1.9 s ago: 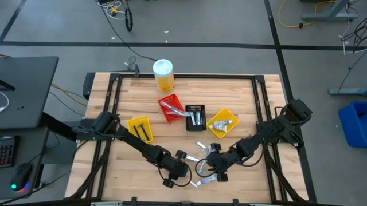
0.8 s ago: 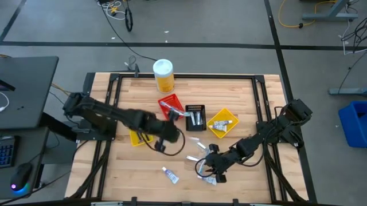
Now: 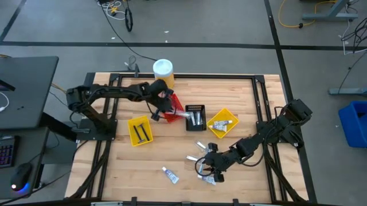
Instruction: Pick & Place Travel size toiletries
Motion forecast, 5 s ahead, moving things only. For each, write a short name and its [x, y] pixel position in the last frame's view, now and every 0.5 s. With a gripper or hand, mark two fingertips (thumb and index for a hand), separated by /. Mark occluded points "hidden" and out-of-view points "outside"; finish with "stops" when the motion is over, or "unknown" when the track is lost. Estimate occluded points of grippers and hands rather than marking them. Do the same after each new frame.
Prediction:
small clear bottle: [193, 158] [193, 158] [193, 158] [193, 158] [193, 158] [193, 158] [193, 158] [193, 158] [193, 158] [193, 156] [195, 141]
robot's left gripper: [173, 112]/[173, 112] [173, 106]/[172, 108] [171, 106]/[170, 109] [177, 108]/[176, 112] [176, 129]/[175, 132] [172, 148]/[172, 152] [174, 157]/[174, 161] [175, 154]/[175, 158] stops
robot's right gripper: [204, 170]/[203, 164] [203, 170]/[203, 164] [203, 170]/[203, 164] [201, 165]/[201, 159] [199, 160]/[199, 152] [197, 156]/[198, 148] [197, 158]/[197, 150] [193, 161]/[193, 153] [191, 162]/[191, 155] [190, 157]/[190, 154] [190, 138]/[191, 136]

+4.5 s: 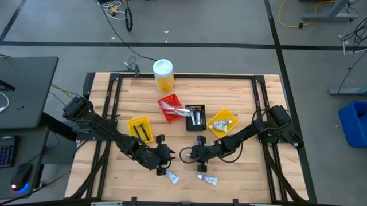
small toothpaste tube: [208, 180] [208, 180] [208, 180] [208, 180] [208, 180] [208, 180] [208, 180] [208, 179] [208, 177] [209, 170] [215, 141]
small clear bottle: [193, 156] [195, 141] [194, 122] stops
robot's right gripper: [190, 157]/[190, 154] [190, 138]/[191, 136] [194, 123]/[195, 120] [194, 124]/[195, 120] [193, 132]/[195, 126] [201, 160]/[200, 153] [208, 183]/[206, 175] [207, 182]/[206, 174] [206, 179]/[206, 174] [205, 178]/[204, 174] [210, 147]/[210, 144]

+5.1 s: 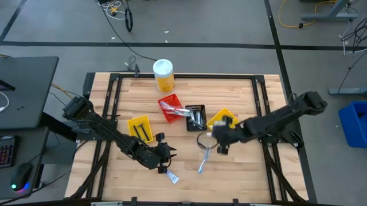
small toothpaste tube: [216, 135] [221, 126] [220, 127] [218, 127] hidden hidden [218, 127] stops
wrapped blue and white toothbrush: [205, 160] [205, 160] [205, 160] [205, 160] [205, 160] [205, 160] [205, 160] [206, 160] [204, 160] [198, 153] [195, 146]
blue plastic bin: [357, 124] [353, 122] [350, 121] [348, 121] [343, 121] stops
robot's left gripper: [176, 150]/[177, 154] [177, 150]/[177, 154] [177, 150]/[177, 154] [179, 151]/[179, 155] [178, 153]/[178, 157] [179, 151]/[179, 155] [177, 146]/[177, 150] [176, 143]/[177, 147] [176, 143]/[177, 148] [179, 147]/[179, 153] [185, 139]/[185, 149]
robot's right gripper: [213, 137]/[214, 134] [218, 122]/[219, 119] [218, 123]/[220, 118] [202, 132]/[203, 126] [204, 150]/[204, 143] [199, 157]/[199, 149] [207, 164]/[205, 156] [207, 165]/[204, 160] [199, 167]/[199, 166] [189, 157]/[189, 156] [185, 145]/[185, 144]

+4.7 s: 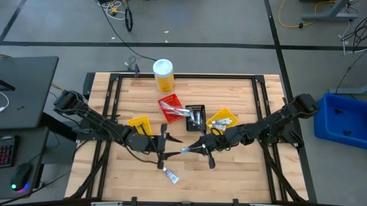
wrapped blue and white toothbrush: [196, 148] [195, 144] [194, 140] [192, 138] [182, 129] [177, 121] [178, 116] [179, 112] [179, 109] stops
robot's left gripper: [183, 143]/[182, 152] [186, 136]/[186, 146] [193, 138]/[193, 146] [193, 139]/[193, 140] [187, 132]/[187, 132] [175, 104]/[175, 104] [175, 101]/[175, 102] [175, 102]/[175, 105] [174, 102]/[173, 108] [176, 109]/[176, 116] [176, 139]/[176, 145]
robot's right gripper: [187, 151]/[187, 150] [184, 142]/[184, 141] [184, 141]/[184, 140] [184, 139]/[184, 136] [191, 136]/[192, 129] [197, 133]/[199, 125] [198, 133]/[199, 126] [199, 133]/[200, 126] [199, 135]/[200, 128] [199, 136]/[200, 128] [198, 149]/[199, 140]

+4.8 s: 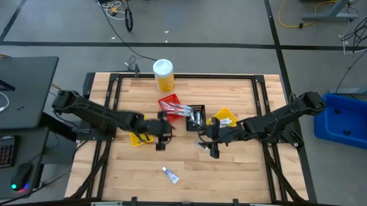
small clear bottle: [201, 145] [201, 145] [201, 145] [202, 144] [203, 142] [196, 126] [195, 121] stops
small toothpaste tube: [171, 176] [171, 176] [171, 176] [171, 176] [171, 176] [171, 176] [171, 176] [171, 176] [171, 176] [171, 175] [177, 168]
robot's left gripper: [176, 128]/[175, 134] [178, 143]/[178, 149] [179, 143]/[179, 148] [179, 143]/[179, 149] [179, 143]/[179, 149] [179, 143]/[180, 148] [179, 143]/[180, 148] [177, 156]/[176, 161] [170, 169]/[168, 175] [168, 168]/[165, 174] [173, 166]/[172, 168]
robot's right gripper: [199, 143]/[200, 135] [198, 154]/[199, 146] [200, 148]/[202, 141] [201, 146]/[202, 143] [199, 146]/[200, 144] [196, 125]/[196, 123] [196, 123]/[197, 120] [192, 130]/[193, 123] [190, 149]/[190, 141] [192, 154]/[192, 147] [192, 157]/[192, 149]

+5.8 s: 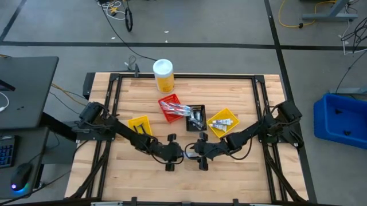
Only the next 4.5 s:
small toothpaste tube: [189, 154] [190, 153] [191, 152] [191, 152] [201, 148] [224, 134] [223, 127] [225, 129] stops
human hand: outside outside outside outside outside outside outside outside [4, 173]/[12, 172] [15, 168]/[25, 171]
robot's left gripper: [184, 152]/[184, 156] [186, 150]/[186, 153] [187, 150]/[187, 154] [187, 151]/[187, 154] [187, 149]/[187, 155] [188, 149]/[187, 155] [188, 146]/[188, 152] [188, 145]/[188, 152] [163, 122]/[164, 129] [144, 119]/[143, 126]
robot's right gripper: [190, 157]/[190, 149] [189, 158]/[190, 148] [189, 155]/[190, 149] [190, 154]/[190, 150] [196, 158]/[197, 154] [221, 133]/[222, 129] [223, 129]/[223, 124] [220, 128]/[221, 120] [218, 124]/[217, 121] [228, 119]/[228, 119]

